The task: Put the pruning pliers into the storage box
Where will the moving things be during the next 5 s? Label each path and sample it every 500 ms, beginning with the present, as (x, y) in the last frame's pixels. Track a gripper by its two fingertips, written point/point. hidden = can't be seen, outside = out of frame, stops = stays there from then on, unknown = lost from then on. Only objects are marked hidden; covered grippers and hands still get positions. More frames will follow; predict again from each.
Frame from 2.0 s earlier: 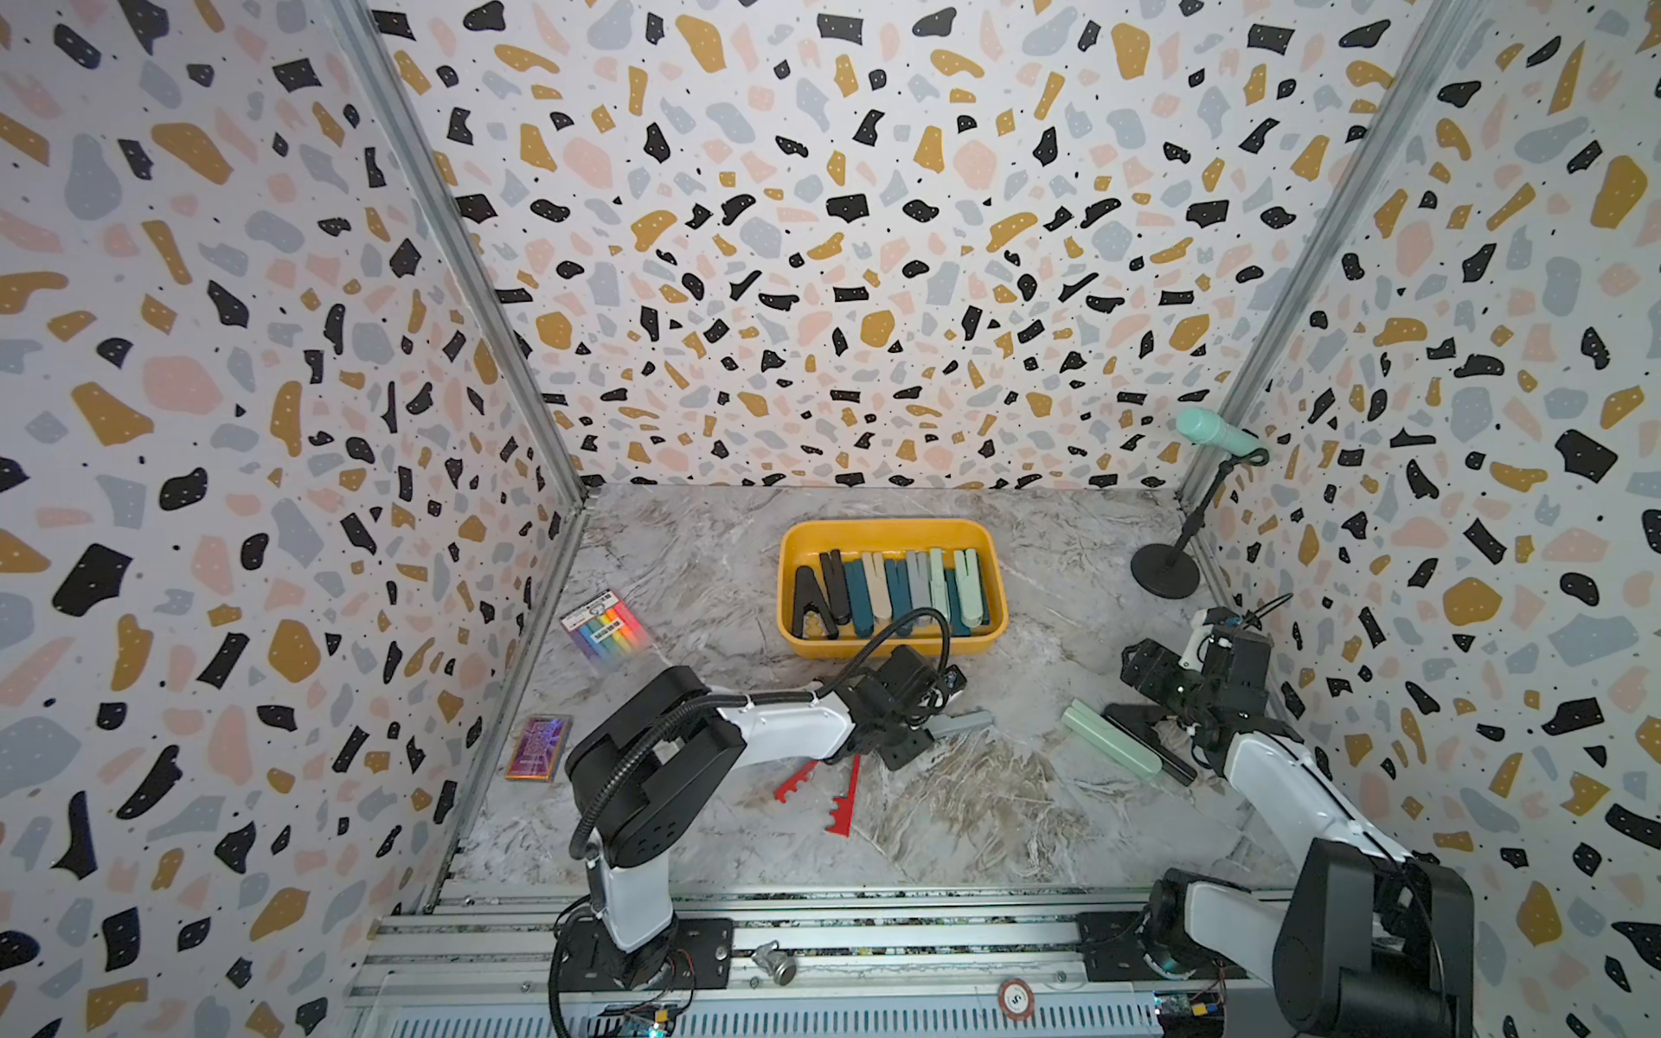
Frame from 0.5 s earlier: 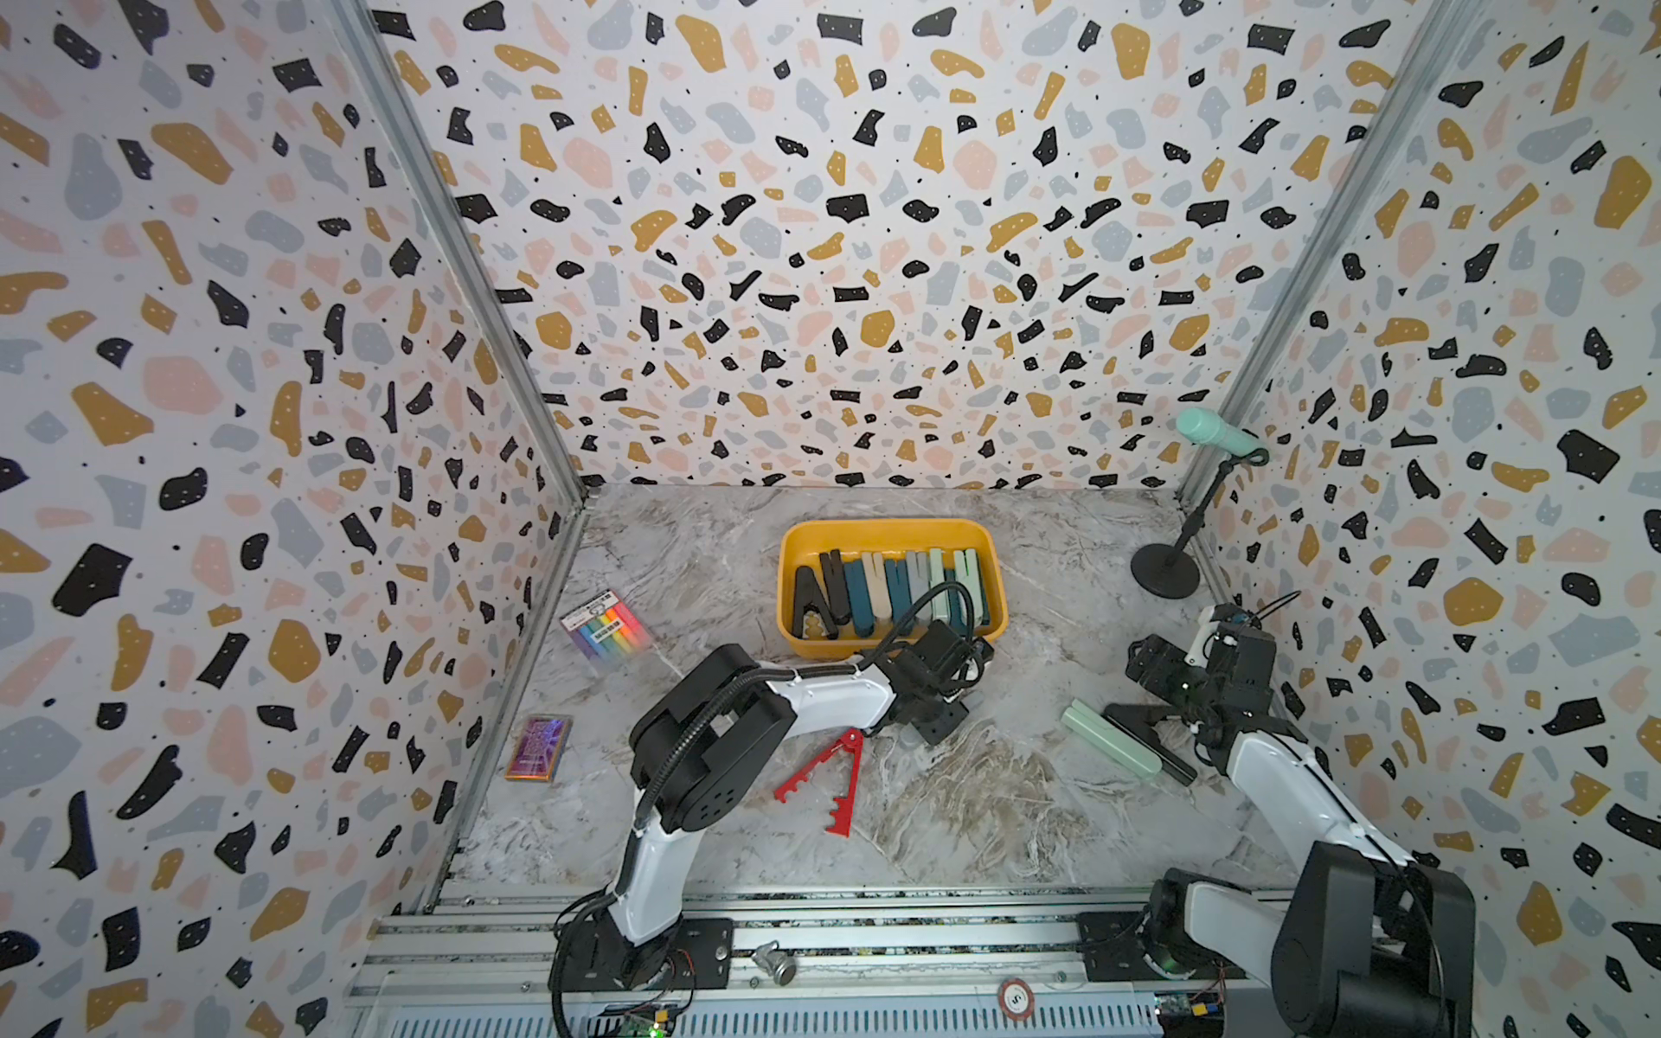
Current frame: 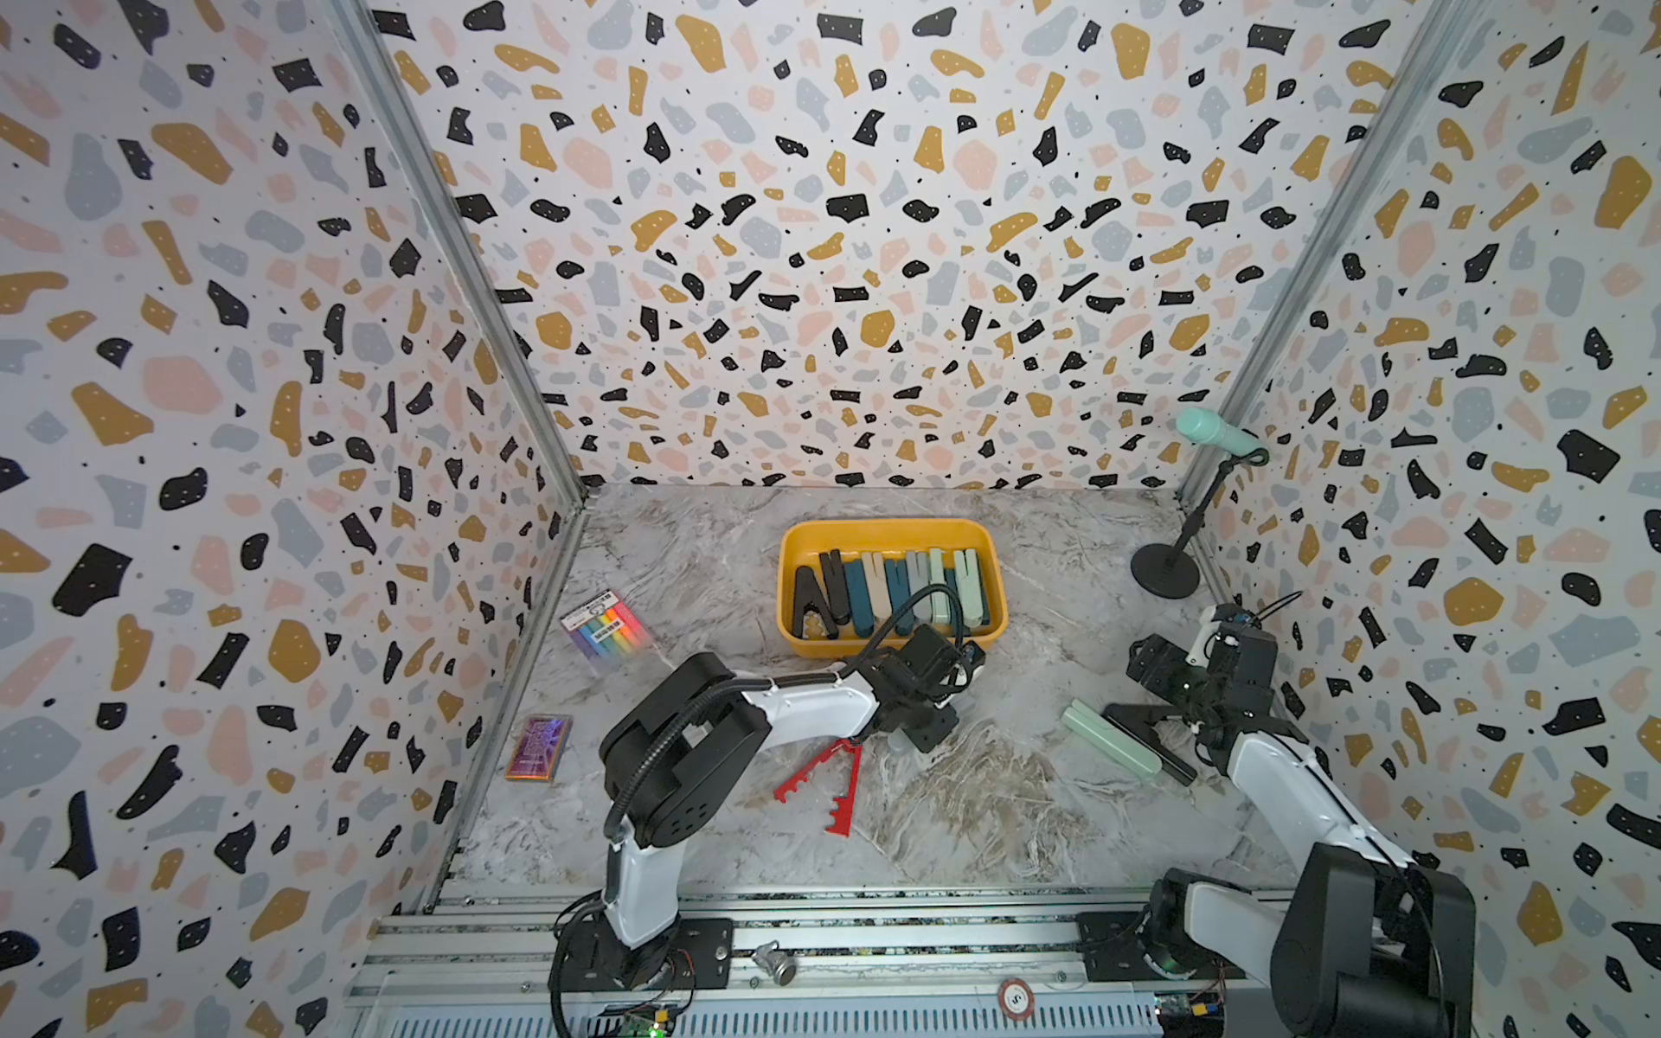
gray pruning pliers: (934, 727) (937, 589) stops
robot's left gripper: (937, 710)/(949, 723) (926, 598)/(942, 606) (918, 582)/(933, 584) (929, 574)/(945, 573) (933, 583)/(948, 580) (933, 586)/(953, 581) (933, 589)/(955, 584) (938, 581)/(965, 575) (927, 569)/(967, 559) (910, 564)/(958, 557) (881, 560)/(930, 554)
robot's right gripper: (1134, 647)/(1180, 674) (1122, 639)/(1165, 665) (1107, 646)/(1151, 669) (1107, 649)/(1151, 671) (1109, 649)/(1153, 672) (1118, 649)/(1163, 674) (1123, 654)/(1168, 680) (1146, 661)/(1191, 693) (1157, 689)/(1205, 735) (1146, 701)/(1191, 745) (1102, 678)/(1144, 707)

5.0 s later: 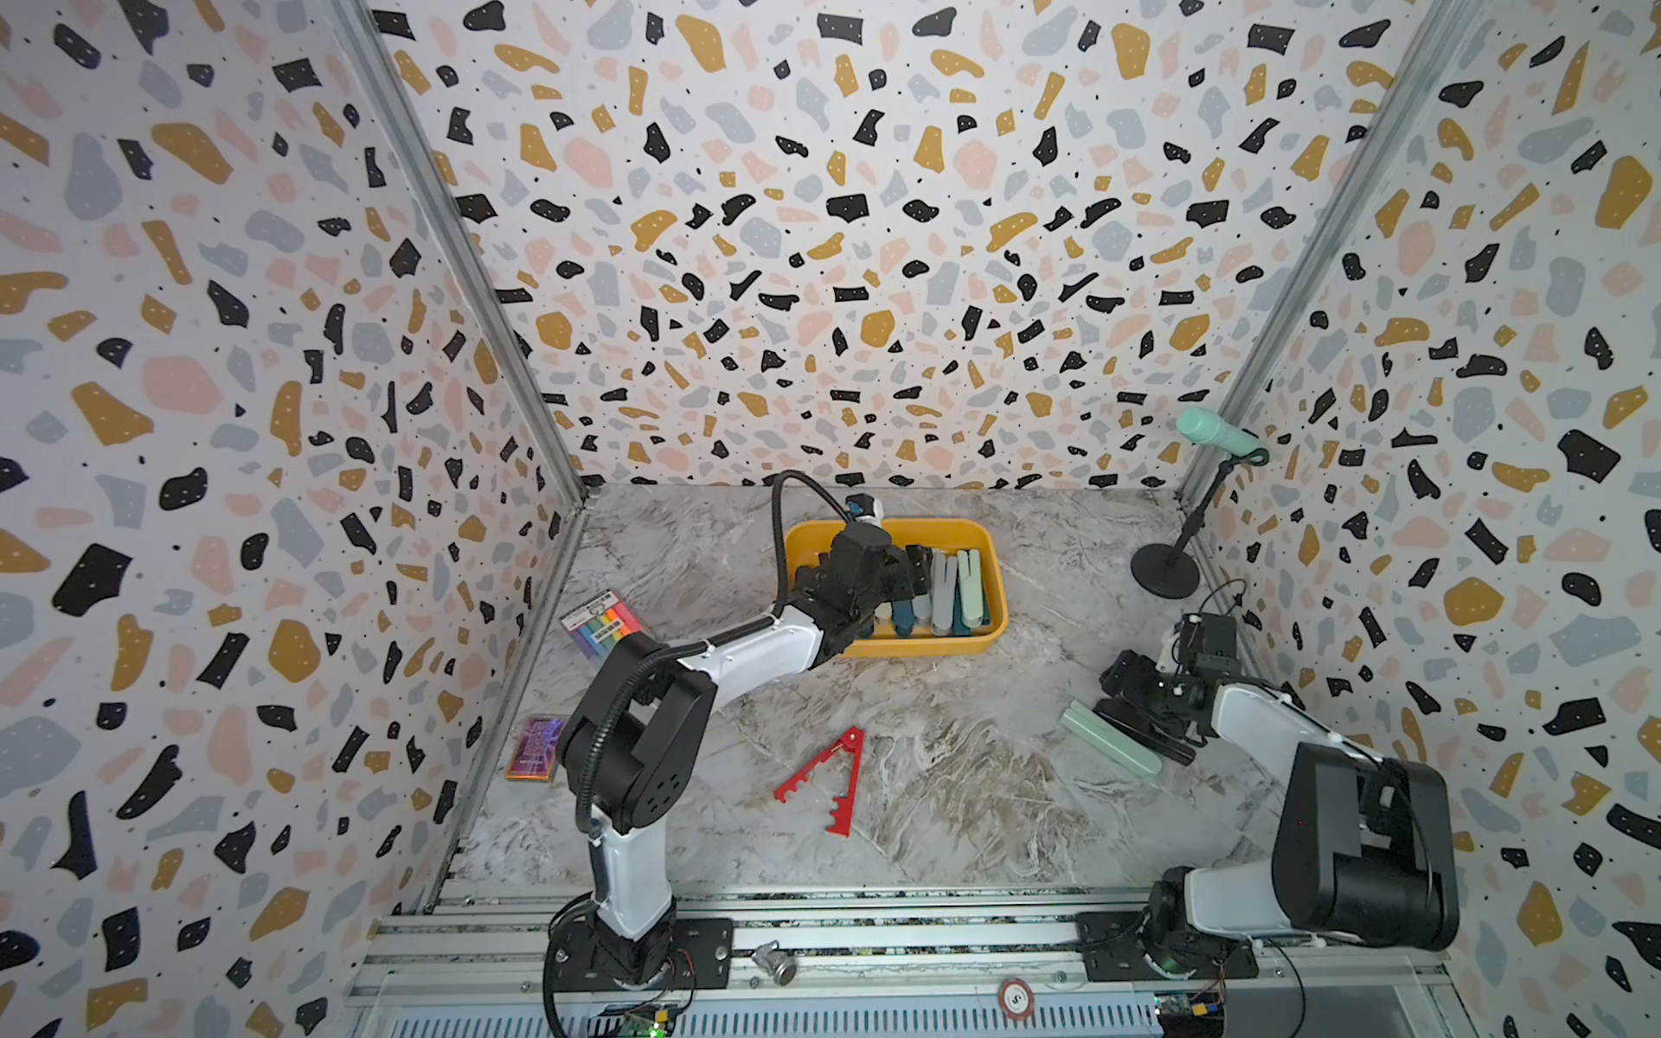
black pruning pliers: (1145, 729) (1113, 692) (1082, 656) (1069, 646) (1065, 639) (1066, 630) (1074, 625) (1082, 620) (1020, 599) (911, 568) (909, 576)
robot's left gripper: (881, 560)/(930, 554) (858, 573)/(906, 568) (853, 572)/(902, 567) (830, 577)/(890, 577) (799, 579)/(864, 581) (789, 581)/(854, 583) (788, 584)/(853, 584) (786, 588)/(851, 587) (737, 598)/(802, 585) stops
robot's right gripper: (1102, 678)/(1144, 707) (1025, 626)/(1065, 634) (1054, 627)/(1104, 637) (1045, 631)/(1096, 666) (1040, 630)/(1084, 672) (1046, 611)/(1090, 640) (1051, 619)/(1090, 629) (1072, 630)/(1091, 633) (1035, 547)/(1053, 552) (899, 555)/(916, 558) (892, 577)/(909, 579)

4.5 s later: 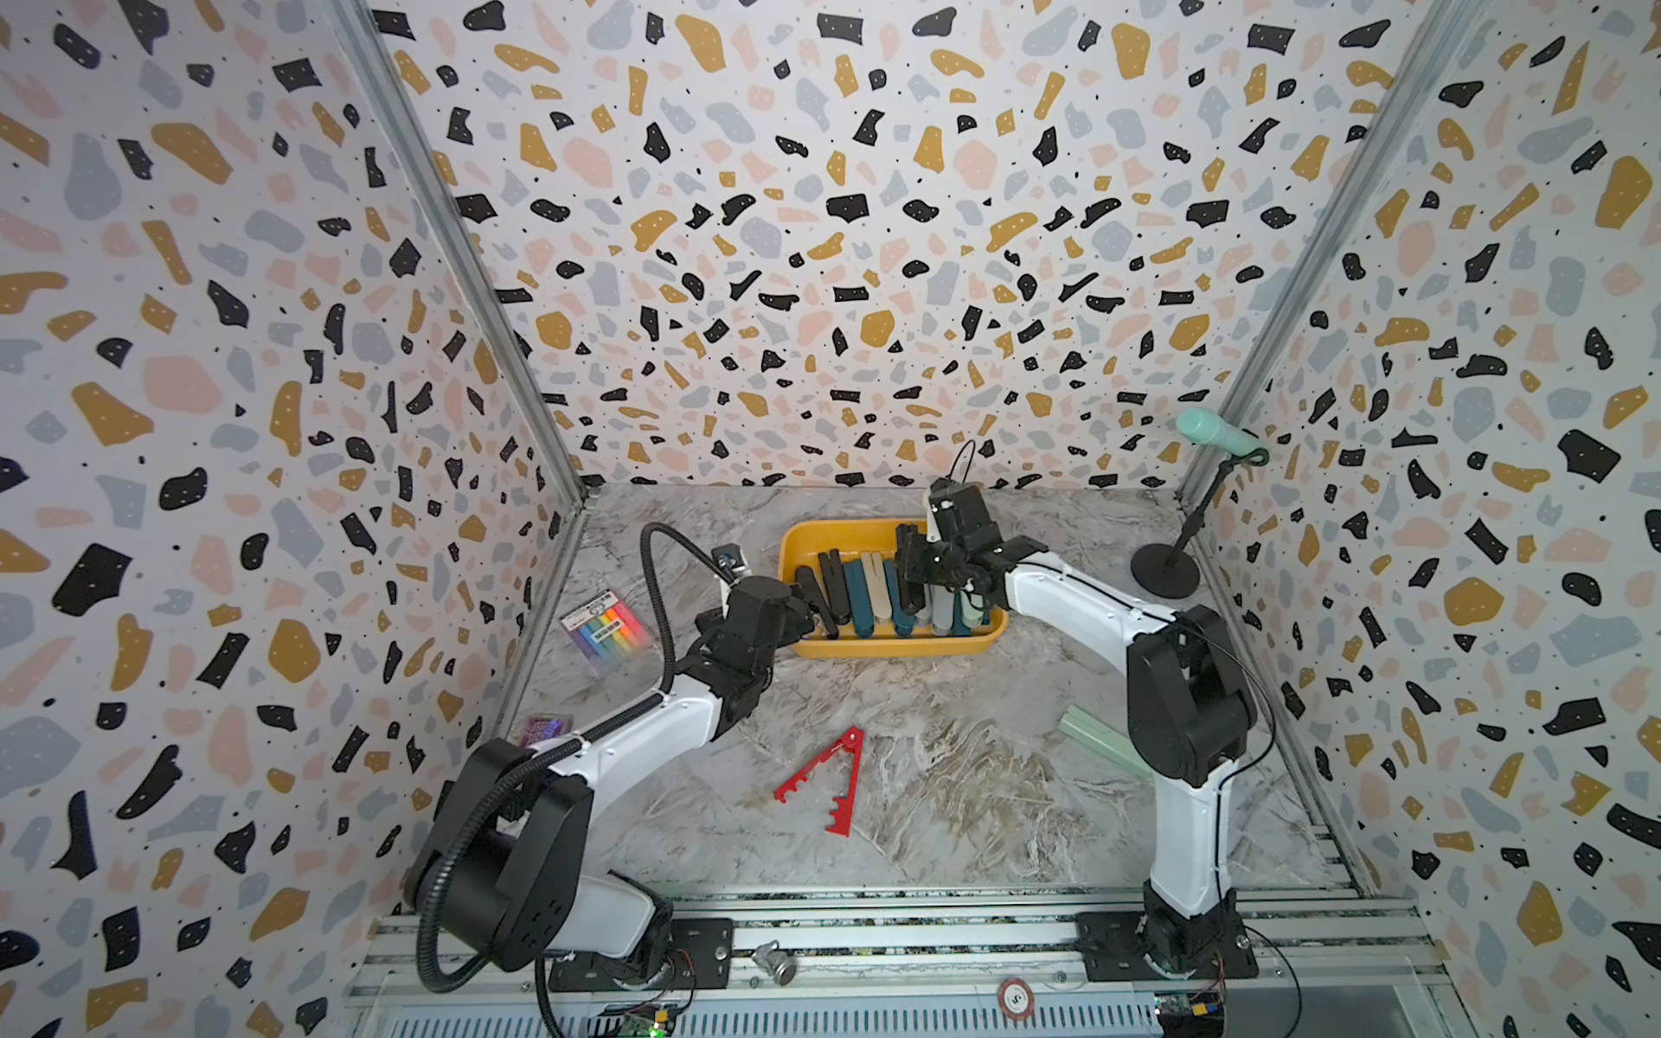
robot's left gripper: (728, 609)/(791, 590) (733, 611)/(795, 591) (740, 612)/(801, 593) (740, 613)/(802, 593) (741, 611)/(802, 591) (741, 608)/(803, 589) (748, 602)/(810, 585) (761, 605)/(822, 592) (767, 598)/(827, 587) (779, 601)/(838, 593) (781, 601)/(840, 593)
robot's right gripper: (899, 555)/(916, 558) (892, 577)/(909, 579) (901, 574)/(919, 576) (907, 575)/(925, 576) (901, 579)/(926, 579) (906, 560)/(939, 557) (1009, 623)/(1048, 610) (1052, 689)/(1094, 688) (1044, 717)/(1077, 691) (1076, 742)/(1109, 717) (1084, 747)/(1109, 728)

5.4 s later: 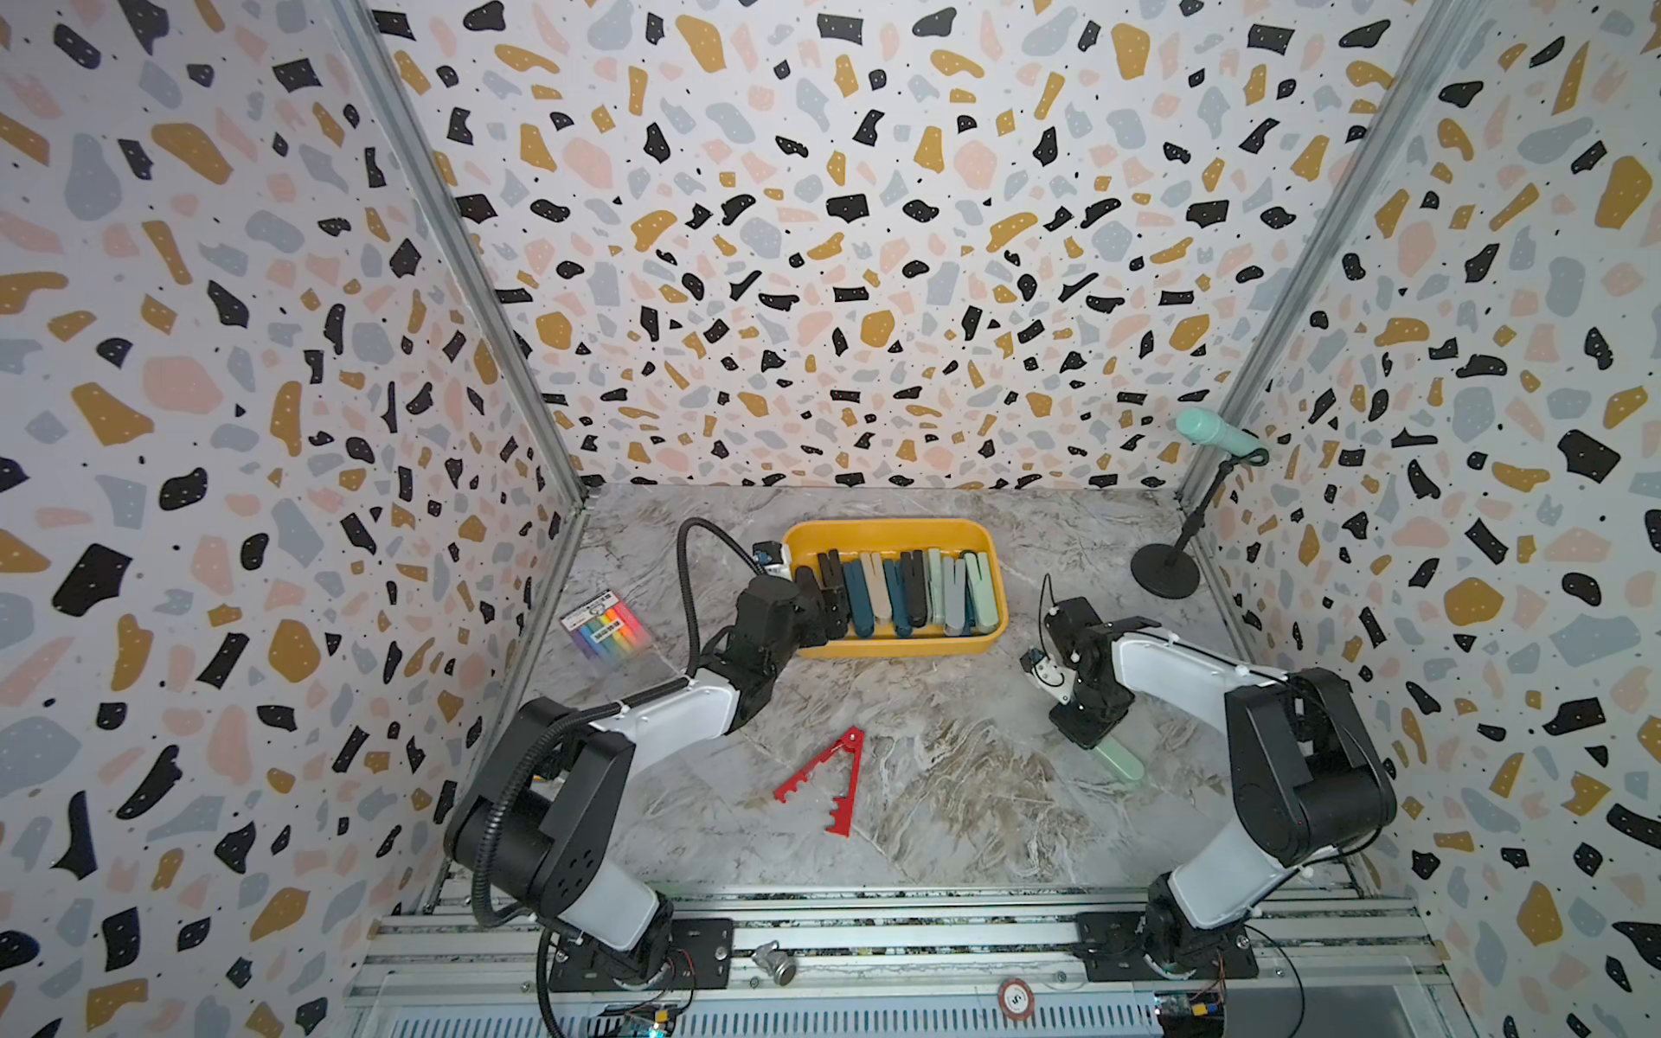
mint green pruning pliers: (1103, 742) (976, 706) (945, 709) (937, 722) (939, 727) (947, 727) (911, 685) (896, 595) (889, 578) stops
robot's left gripper: (780, 600)/(839, 592) (775, 600)/(835, 591) (761, 603)/(822, 592) (754, 605)/(816, 593) (749, 609)/(810, 596) (739, 614)/(801, 599) (715, 611)/(780, 591) (709, 617)/(775, 598) (710, 620)/(776, 601) (707, 628)/(773, 610) (702, 632)/(768, 614)
robot's right gripper: (1076, 742)/(1089, 729) (953, 709)/(963, 693) (908, 714)/(924, 690) (922, 727)/(941, 696) (918, 738)/(937, 709) (932, 740)/(942, 724) (898, 698)/(910, 685) (881, 594)/(898, 590) (874, 569)/(892, 572) stops

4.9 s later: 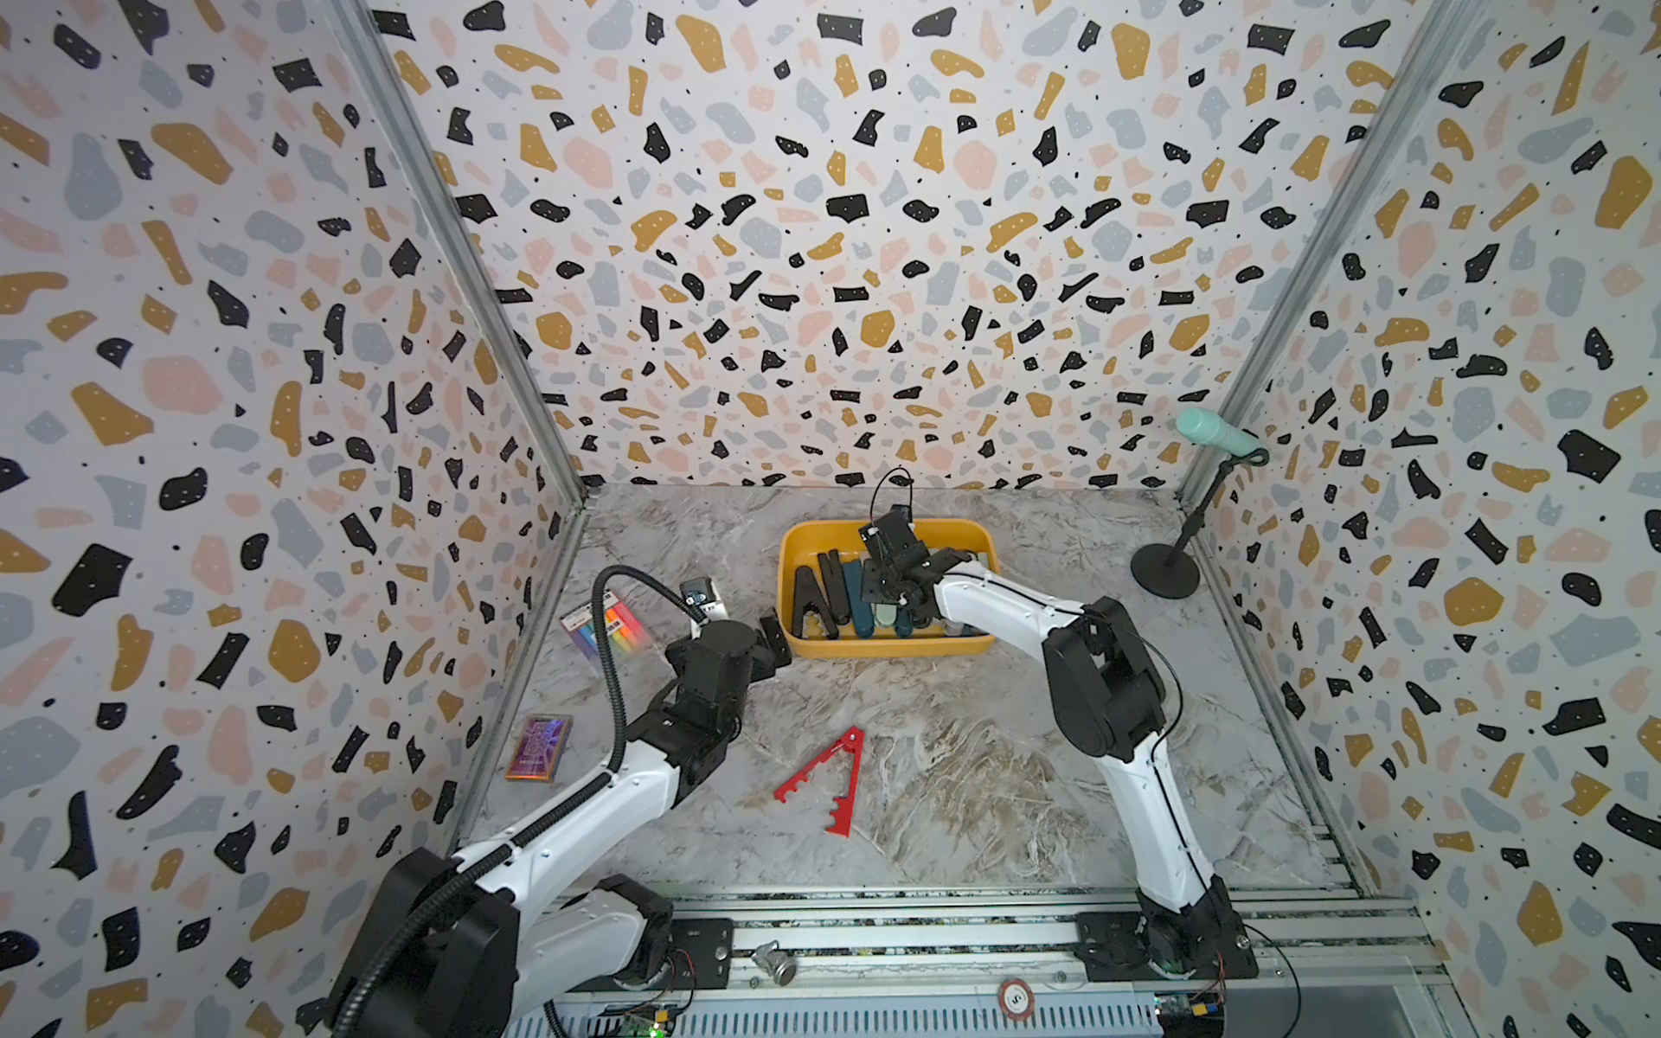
red pruning pliers: (828, 778) (828, 778) (828, 778) (828, 778) (828, 778) (828, 778) (828, 778) (828, 778) (841, 771) (841, 714) (837, 636)
robot's left gripper: (703, 632)/(769, 614) (696, 632)/(764, 614) (690, 632)/(758, 613) (731, 670)/(798, 667) (775, 721)/(831, 735) (790, 739)/(831, 754) (808, 750)/(831, 760) (820, 751)/(830, 755) (830, 753)/(831, 754) (828, 708)/(830, 709) (811, 604)/(813, 605)
robot's right gripper: (876, 579)/(894, 580) (875, 581)/(896, 583) (872, 574)/(900, 576) (898, 532)/(929, 533) (990, 560)/(1035, 564) (1014, 564)/(1059, 573) (1024, 563)/(1069, 573) (1037, 573)/(1082, 584) (1066, 575)/(1111, 590) (1073, 583)/(1118, 598) (1078, 591)/(1123, 606)

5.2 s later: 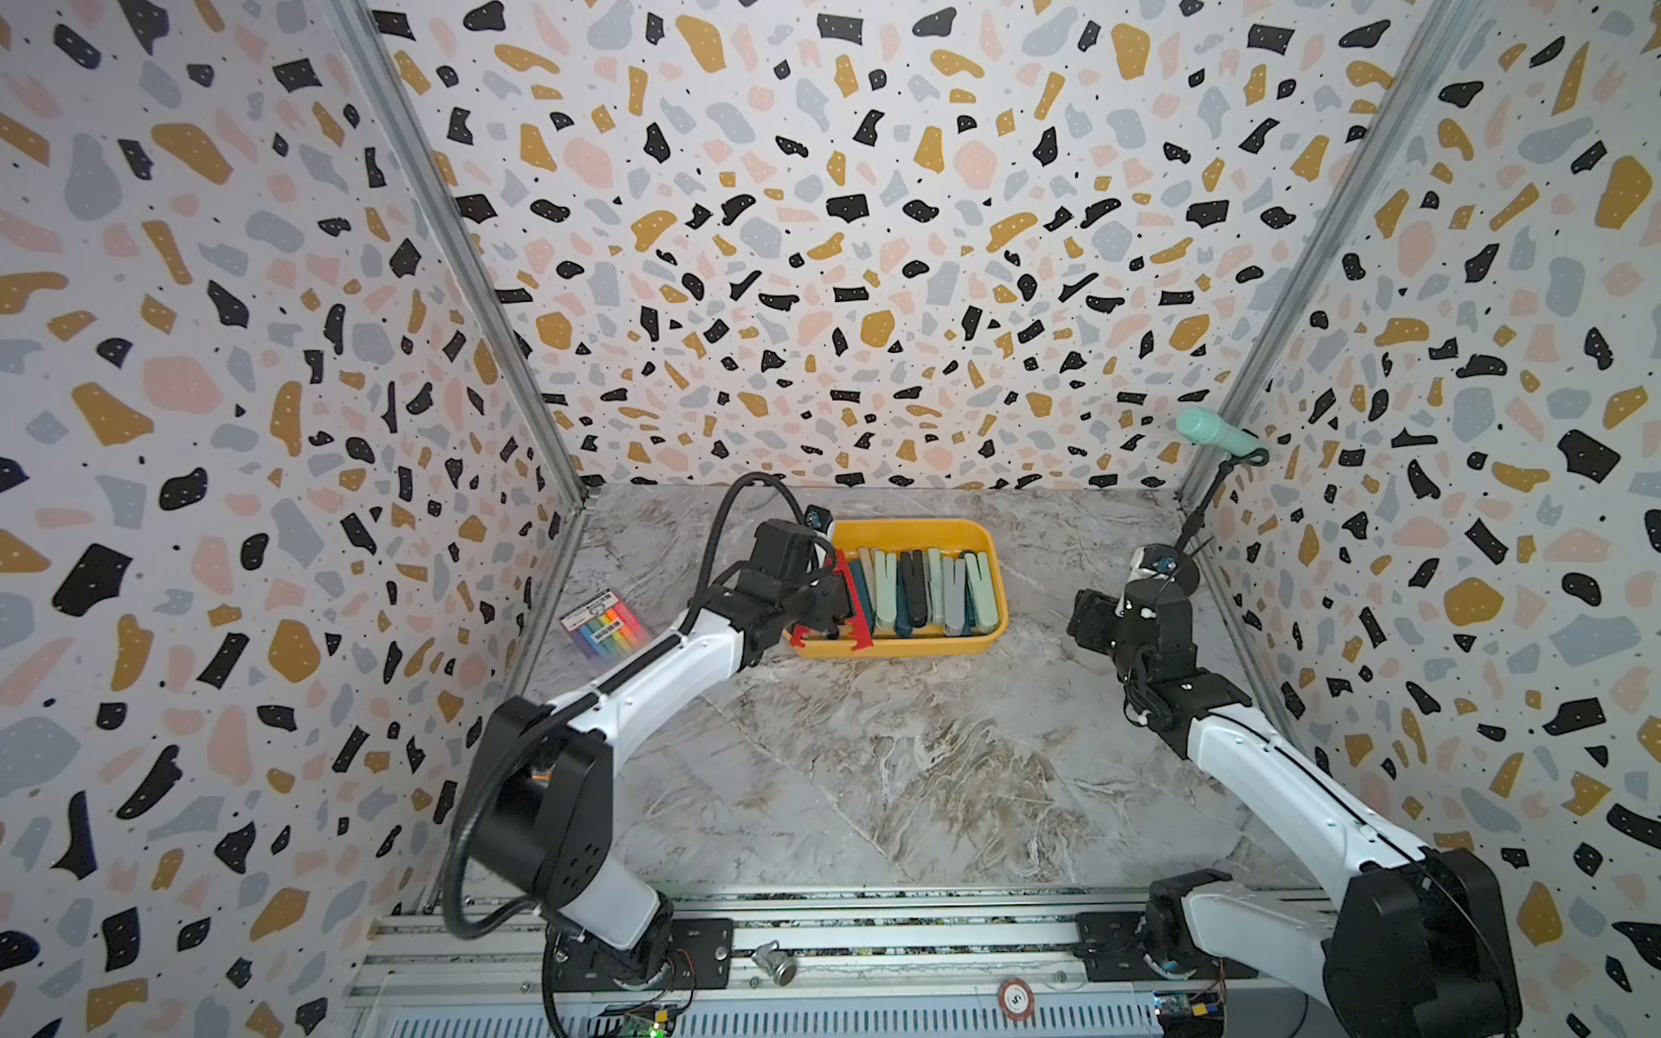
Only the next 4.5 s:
robot's left gripper: (819, 584)/(820, 584) (828, 580)/(829, 581) (831, 587)/(832, 587) (824, 575)/(844, 580) (785, 552)/(841, 563) (698, 592)/(767, 589) (635, 641)/(707, 624) (606, 668)/(679, 640) (596, 686)/(668, 657) (595, 666)/(664, 638)
robot's right gripper: (1082, 594)/(1127, 609) (1092, 597)/(1139, 613) (1093, 614)/(1155, 620) (1092, 623)/(1162, 627) (969, 597)/(1036, 580) (993, 626)/(1056, 604) (1072, 636)/(1140, 628) (1065, 645)/(1127, 639) stops

